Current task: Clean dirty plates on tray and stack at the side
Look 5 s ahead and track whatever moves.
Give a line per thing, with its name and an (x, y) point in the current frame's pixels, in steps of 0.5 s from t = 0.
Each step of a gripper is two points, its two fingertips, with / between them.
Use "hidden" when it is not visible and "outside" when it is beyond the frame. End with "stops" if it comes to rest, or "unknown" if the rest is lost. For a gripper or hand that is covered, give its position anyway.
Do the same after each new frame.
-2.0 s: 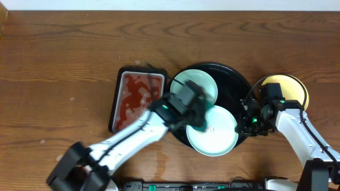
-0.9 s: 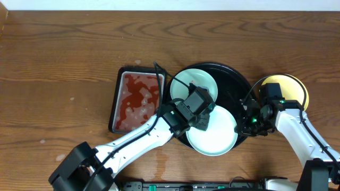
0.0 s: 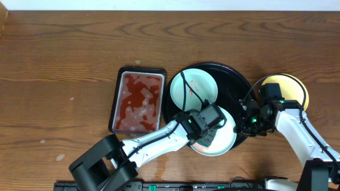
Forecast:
mint green plate: (211, 131) (211, 126) (212, 124) (209, 125) (204, 124) (202, 124) (202, 124) (201, 123) (201, 122) (205, 117) (220, 102)
mint green plate: (194, 90) (199, 88) (201, 86) stops
green and yellow sponge: (211, 132) (207, 119) (209, 116) (212, 124) (203, 122) (181, 105) (155, 96) (149, 100) stops
robot's left gripper: (206, 132)/(207, 132) (195, 115)/(197, 116) (206, 113)/(209, 114) (210, 126)/(212, 127) (203, 123)/(204, 123) (179, 104)/(180, 104) (147, 92)/(148, 92) (144, 101)/(146, 100) (142, 98)/(152, 97) stops
robot's right gripper: (235, 130)/(235, 130) (235, 130)/(235, 130) (236, 130)/(236, 130) (236, 130)/(236, 130) (235, 129)/(237, 130) (228, 116)/(233, 116) (220, 116)/(226, 115) (222, 118)/(223, 118) (222, 118)/(222, 118) (227, 113)/(227, 113) (245, 98)/(245, 98)

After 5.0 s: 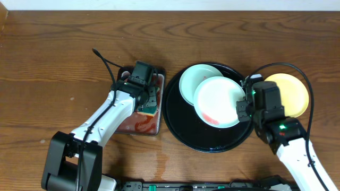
mint green plate: (220, 102) (219, 103) (222, 103) (223, 101) (225, 95) (268, 88) (278, 89) (284, 90) stops
robot's right gripper: (245, 98)/(245, 98) (239, 95)/(239, 95) (235, 94)/(235, 94) (236, 92)/(236, 92) (244, 90)/(244, 90) (288, 102)/(288, 102) (299, 109)/(299, 109) (291, 98)/(294, 106) (250, 79)/(258, 82) (222, 81)/(232, 80) (222, 86)/(224, 86)

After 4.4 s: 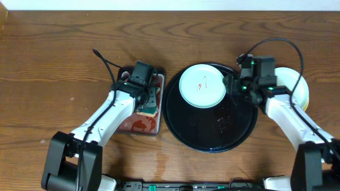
mint green plate: (202, 86) (202, 91) (202, 97) (202, 102) stops
green and yellow sponge: (149, 101) (149, 101) (149, 101) (149, 101) (148, 102) (147, 102) (145, 103) (143, 99) (141, 94) (140, 92) (139, 89)
robot's left gripper: (140, 100)/(151, 99) (140, 100)/(151, 99) (140, 100)/(151, 100) (141, 99)/(152, 99) (148, 104)/(149, 104) (136, 101)/(148, 101) (139, 101)/(149, 101) (143, 102)/(145, 102) (137, 92)/(138, 92) (136, 90)/(137, 90) (134, 87)/(135, 87)
robot's right gripper: (224, 80)/(235, 79) (221, 85)/(226, 85) (223, 97)/(223, 97) (224, 101)/(224, 101) stops

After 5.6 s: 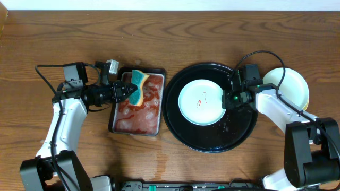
mint green plate: (202, 102) (202, 102) (202, 102) (202, 103) (203, 105) (200, 111) (198, 114) stops
green and yellow sponge: (138, 88) (138, 88) (139, 87) (141, 90) (143, 93) (181, 97) (193, 105) (193, 106) (199, 111) (200, 113) (199, 115)
robot's left gripper: (135, 86)/(135, 87) (135, 86)/(135, 87) (135, 86)/(136, 86) (133, 98)/(135, 98) (144, 91)/(146, 90) (191, 93)/(193, 93) (193, 107)/(194, 107) (188, 107)/(189, 107) (201, 110)/(203, 110) (183, 108)/(185, 108) (199, 107)/(200, 107)
robot's right gripper: (225, 102)/(225, 102) (225, 102)/(225, 102) (225, 102)/(225, 102) (225, 102)/(225, 102) (226, 107)/(226, 107) (221, 113)/(221, 113) stops

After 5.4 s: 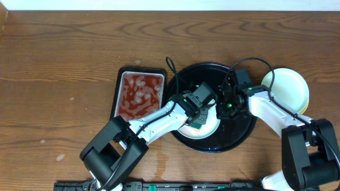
mint green plate: (196, 115) (196, 115) (196, 115) (196, 115) (195, 115) (195, 110) (205, 100) (216, 94) (221, 91) (225, 89) (229, 87)
green and yellow sponge: (199, 116) (196, 111) (191, 108) (185, 109) (154, 95) (139, 99) (141, 102) (142, 104) stops
robot's left gripper: (196, 115)/(197, 115) (183, 107)/(185, 108) (194, 111)/(195, 111) (182, 107)/(183, 107) (151, 94)/(152, 93) (135, 97)/(137, 96) (140, 96)/(141, 96) (137, 95)/(149, 96) (140, 95)/(150, 95) (140, 95)/(147, 95) (135, 102)/(147, 103)
robot's right gripper: (219, 114)/(219, 114) (219, 114)/(219, 114) (219, 114)/(219, 114) (219, 114)/(219, 114) (218, 114)/(219, 114) (215, 107)/(215, 107) (229, 96)/(229, 96) (243, 94)/(243, 94) (248, 83)/(248, 83) (252, 82)/(252, 82) (253, 80)/(253, 80)

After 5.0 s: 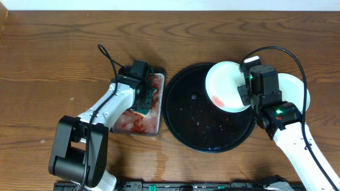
mint green plate: (229, 87) (229, 87) (230, 86) (226, 82) (218, 78) (224, 71) (225, 70) (230, 70) (257, 79) (288, 87) (286, 95)
robot's left gripper: (135, 102)/(147, 103) (142, 105)/(144, 106) (139, 104)/(146, 105) (135, 103)/(148, 102) stops
robot's right gripper: (253, 80)/(253, 80) (253, 79)/(253, 79) (254, 79)/(254, 79) (248, 73)/(248, 73) (234, 68)/(234, 68) (241, 67)/(241, 67) (241, 67)/(241, 67) (248, 69)/(248, 69) (278, 88)/(278, 88) (310, 106)/(310, 106) (301, 107)/(306, 118)

